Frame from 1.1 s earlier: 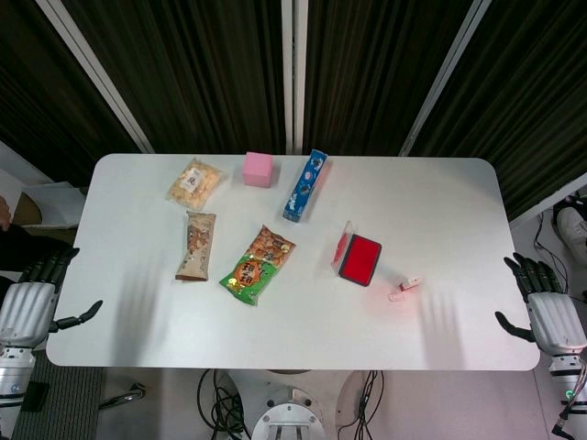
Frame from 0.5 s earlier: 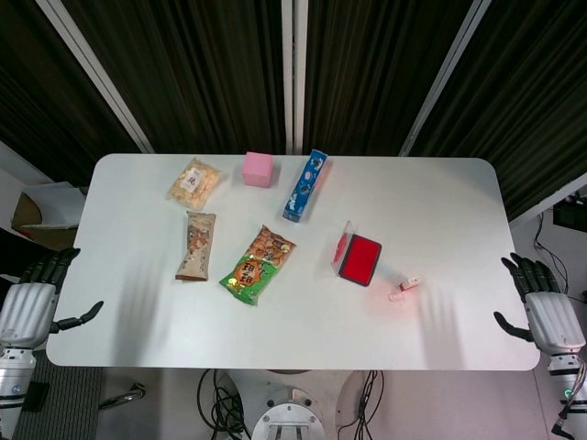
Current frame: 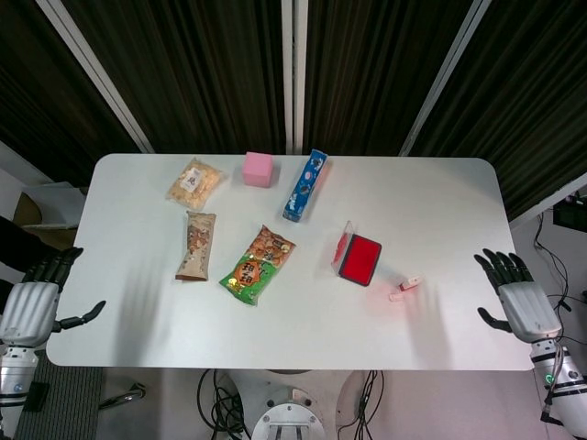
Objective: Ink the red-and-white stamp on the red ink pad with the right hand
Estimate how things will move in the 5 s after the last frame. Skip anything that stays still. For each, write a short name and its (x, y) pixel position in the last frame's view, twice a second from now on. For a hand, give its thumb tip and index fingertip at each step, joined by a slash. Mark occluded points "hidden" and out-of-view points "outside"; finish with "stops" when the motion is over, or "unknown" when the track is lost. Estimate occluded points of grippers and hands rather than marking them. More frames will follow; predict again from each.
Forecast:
red-and-white stamp: (410, 283) (410, 283) (410, 283) (410, 283) (410, 283) (410, 282) (409, 282) (408, 276) (392, 263) (372, 260) (367, 260)
left robot hand: (105, 301)/(83, 248) (106, 304)/(85, 252) (103, 303)/(82, 252) (101, 303)/(80, 252) (101, 303)/(78, 252) (100, 303)/(77, 252) (99, 303)/(76, 252) (98, 303)/(76, 252) (97, 302)/(75, 251) (93, 302)/(70, 252) (90, 302)/(67, 252)
right robot hand: (478, 308)/(474, 255) (432, 295)/(415, 249) (414, 291)/(401, 259) (410, 289)/(403, 270) (410, 288)/(405, 274) (409, 287)/(406, 276) (408, 286)/(406, 276) (407, 280)/(406, 270) (392, 268)/(390, 258) (371, 266)/(368, 255) (366, 265)/(363, 254)

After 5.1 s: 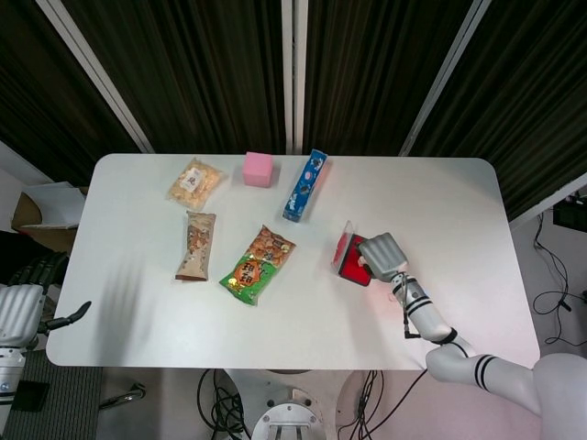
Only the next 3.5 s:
red-and-white stamp: (366, 259) (368, 258) (390, 262) (407, 272) (405, 276) stops
left robot hand: (90, 302)/(67, 252) (91, 302)/(68, 253) (98, 303)/(75, 252) (102, 303)/(81, 252) (101, 303)/(80, 253) (100, 303)/(78, 253) (98, 303)/(75, 252) (94, 302)/(70, 251)
right robot hand: (365, 265)/(362, 254) (367, 263)/(364, 253) (389, 267)/(385, 257) (406, 277)/(403, 267) (404, 281)/(401, 270) (406, 283)/(399, 269) (439, 287)/(438, 256) (491, 291)/(502, 238)

